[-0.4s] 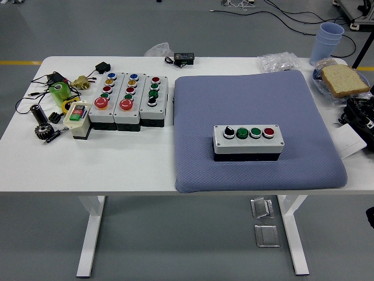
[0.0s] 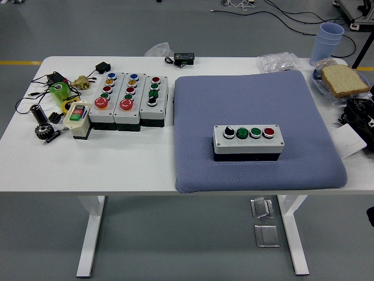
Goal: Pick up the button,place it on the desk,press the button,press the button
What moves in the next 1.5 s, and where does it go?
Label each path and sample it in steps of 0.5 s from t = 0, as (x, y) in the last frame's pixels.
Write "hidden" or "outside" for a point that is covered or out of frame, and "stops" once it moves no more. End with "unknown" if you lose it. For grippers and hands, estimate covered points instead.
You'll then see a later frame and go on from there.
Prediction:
robot's right hand: (373, 96) outside outside outside

